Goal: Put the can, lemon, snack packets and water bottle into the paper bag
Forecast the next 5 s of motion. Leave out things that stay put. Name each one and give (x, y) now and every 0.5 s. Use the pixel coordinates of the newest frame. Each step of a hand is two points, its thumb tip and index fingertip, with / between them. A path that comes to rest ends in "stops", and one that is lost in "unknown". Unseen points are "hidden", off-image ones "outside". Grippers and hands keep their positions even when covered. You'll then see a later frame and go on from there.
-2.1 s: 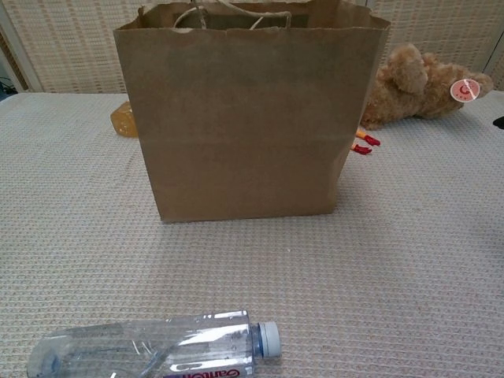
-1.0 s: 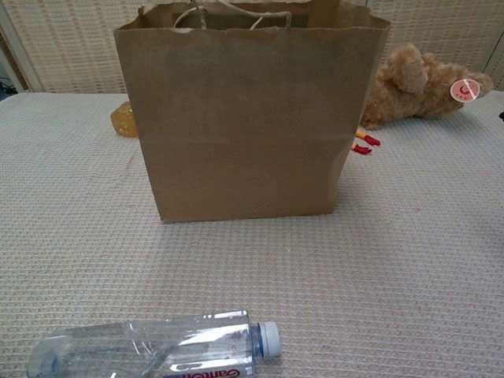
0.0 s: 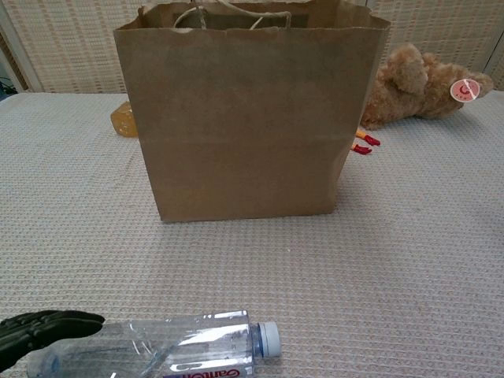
clear plastic water bottle: (154, 352) (154, 352) (155, 352) (164, 345) (161, 339) (143, 299) (93, 222) (32, 181) (11, 123) (17, 43) hidden
brown paper bag: (250, 110) (250, 110) (250, 110) (250, 110) (250, 110) (250, 110) (248, 109) (236, 110) stops
left robot hand: (39, 376)/(102, 327) (64, 376)/(129, 319) (83, 376)/(144, 324) (102, 376)/(161, 314) (112, 376)/(158, 309) (103, 337)/(139, 270) (53, 249)/(83, 196) (0, 213)/(20, 165) outside outside outside

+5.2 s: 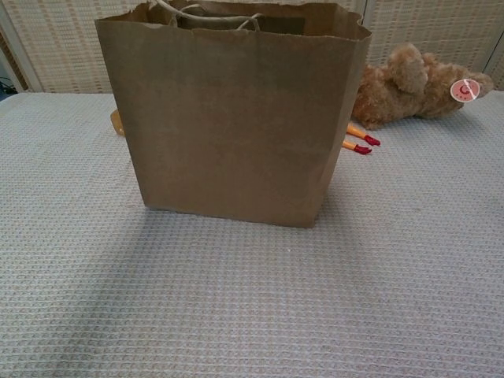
clear plastic water bottle: hidden (272, 0) (317, 1) (322, 3) (291, 2) (254, 0) (220, 0) (209, 5) hidden hidden hidden
left robot hand: outside outside (307, 0)/(319, 0) (313, 2)/(319, 0) outside outside (197, 0)/(217, 0) (165, 0)/(193, 0) outside (0, 43)/(14, 21) outside

